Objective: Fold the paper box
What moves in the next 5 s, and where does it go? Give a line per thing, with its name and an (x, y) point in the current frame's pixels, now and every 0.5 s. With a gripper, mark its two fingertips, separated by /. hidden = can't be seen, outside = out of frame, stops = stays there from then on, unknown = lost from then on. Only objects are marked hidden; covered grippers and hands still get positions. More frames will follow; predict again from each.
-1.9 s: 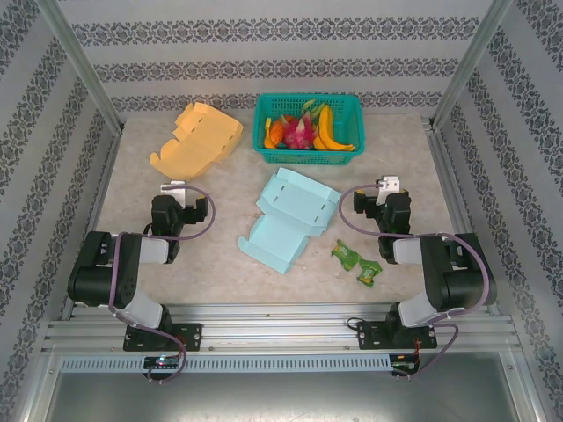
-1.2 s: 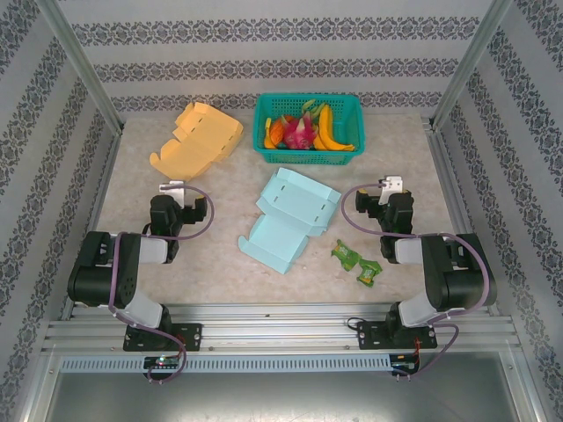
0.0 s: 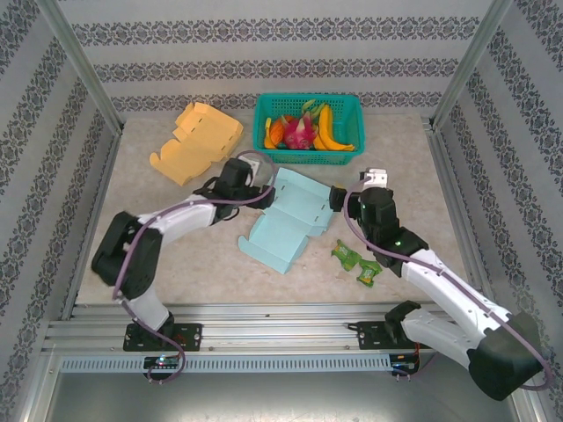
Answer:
light blue paper box: (289, 219) (289, 219) (295, 224) (278, 220) (259, 222) (259, 222) (259, 222) (260, 223) (261, 224) (263, 225) (272, 222)
robot's left gripper: (245, 185)/(269, 192) (263, 184)/(279, 191) (272, 188)/(272, 188) (241, 190)/(241, 190) (212, 203)/(213, 203) (213, 204)/(214, 204) (215, 204)/(215, 204) (215, 204)/(216, 204) (216, 204)/(216, 205) (206, 202)/(220, 206) (206, 196)/(218, 199)
robot's right gripper: (339, 187)/(372, 189) (341, 197)/(371, 198) (333, 202)/(361, 201) (299, 173)/(316, 161) (283, 185)/(284, 165) (281, 182)/(279, 164) (279, 179)/(277, 165) (277, 181)/(276, 172) (278, 180)/(277, 176) (279, 176)/(279, 176) (290, 173)/(290, 173)

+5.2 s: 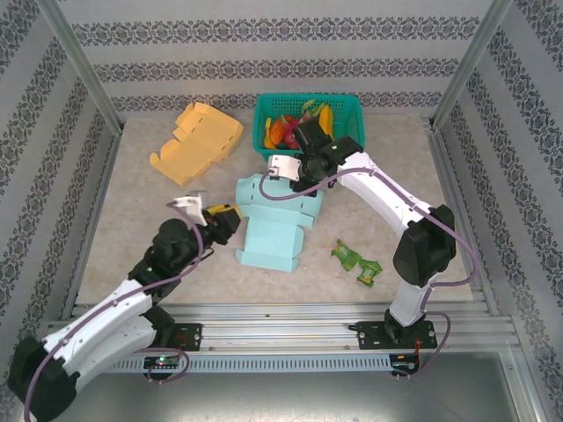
robot's left gripper: (230, 206)/(239, 208) (251, 210)/(257, 210) (235, 190)/(240, 189) (240, 180)/(244, 179) (263, 190)/(267, 190) (256, 189)/(260, 188) (228, 197)/(232, 197) (226, 204)/(231, 203) (233, 210)/(238, 209) (247, 212)/(252, 211) (244, 205)/(253, 203)
robot's right gripper: (294, 183)/(294, 183) (297, 185)/(297, 185) (298, 189)/(298, 189) stops

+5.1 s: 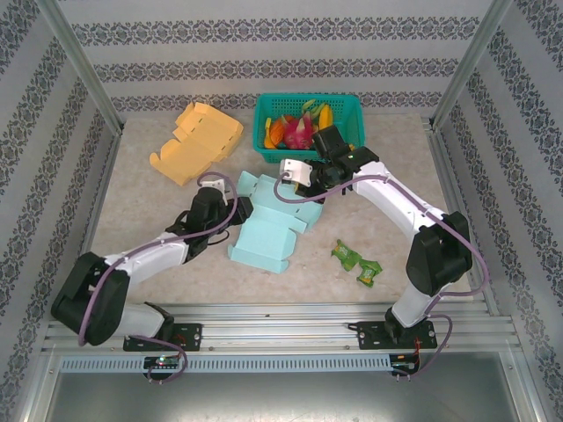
light blue paper box: (273, 221) (280, 224) (280, 232) (280, 241) (280, 248) stops
robot's left gripper: (241, 204)/(250, 202) (221, 212)/(231, 211) (210, 225)/(223, 226) (211, 231)/(225, 234) (215, 236)/(230, 239) (220, 231)/(235, 234) (223, 232)/(238, 236) (228, 230)/(242, 234) (233, 231)/(246, 236) (240, 234)/(253, 239) (243, 233)/(253, 238)
robot's right gripper: (296, 190)/(296, 190) (298, 191)/(298, 191) (290, 200)/(290, 200) (285, 204)/(285, 204) stops

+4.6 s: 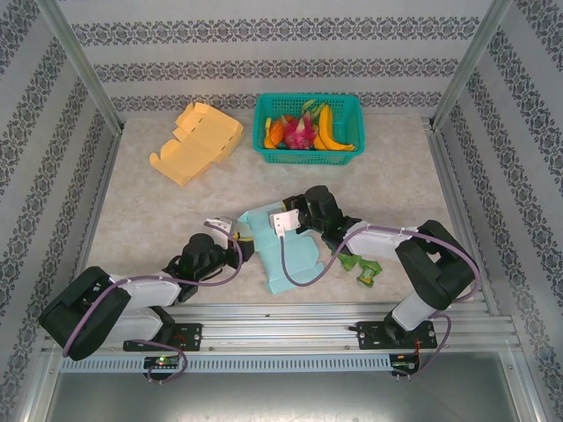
robot's left gripper: (241, 234)/(254, 240) (243, 233)/(253, 238) (245, 235)/(255, 240) (248, 237)/(258, 242) (248, 238)/(258, 242) (238, 229)/(250, 236) (231, 241)/(245, 246) (233, 238)/(246, 244) (242, 240)/(255, 246) (250, 239)/(262, 244) (249, 234)/(262, 238)

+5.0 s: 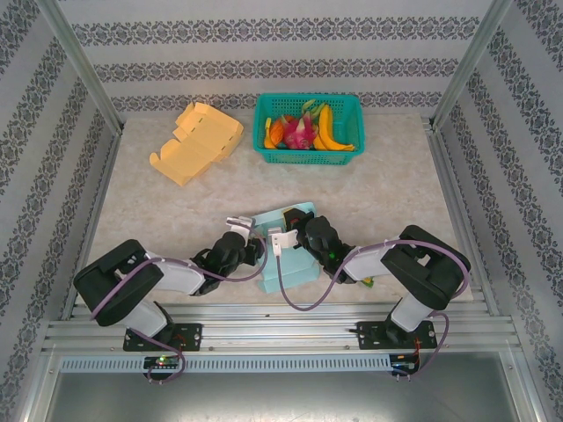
light blue paper box: (287, 246) (287, 246) (286, 244) (286, 241) (284, 239) (281, 237) (281, 237) (282, 237) (285, 236) (280, 231) (279, 231)
robot's left gripper: (249, 234)/(262, 238) (251, 229)/(262, 232) (248, 226)/(254, 227) (245, 222)/(247, 222) (243, 222)/(257, 223) (227, 223)/(242, 225) (243, 223)/(253, 227) (247, 218)/(254, 221) (252, 214)/(256, 216) (246, 208)/(250, 208) (241, 206)/(250, 206)
robot's right gripper: (284, 213)/(284, 213) (284, 212)/(284, 212) (284, 211)/(284, 211) (283, 207)/(283, 207) (286, 204)/(286, 204) (287, 203)/(287, 203) (286, 204)/(286, 204) (286, 204)/(286, 204) (289, 204)/(289, 204) (288, 201)/(288, 201) (286, 200)/(286, 200)

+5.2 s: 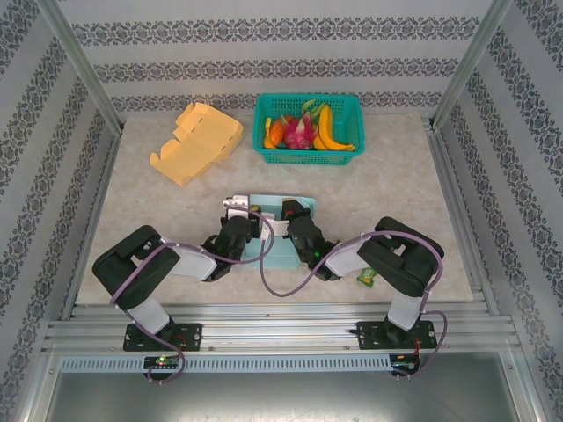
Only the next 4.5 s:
robot's left gripper: (242, 206)/(254, 207) (246, 208)/(256, 209) (245, 207)/(247, 207) (242, 206)/(249, 206) (238, 205)/(249, 205) (243, 208)/(254, 210) (246, 208)/(248, 208) (244, 205)/(245, 205) (255, 209)/(256, 209) (261, 212)/(262, 212)
robot's right gripper: (286, 200)/(286, 200) (286, 201)/(286, 201) (283, 201)/(283, 201) (284, 200)/(284, 200) (285, 199)/(285, 199) (285, 199)/(285, 199) (286, 200)/(286, 200) (283, 206)/(288, 196) (290, 203)/(304, 190) (293, 210)/(307, 201)

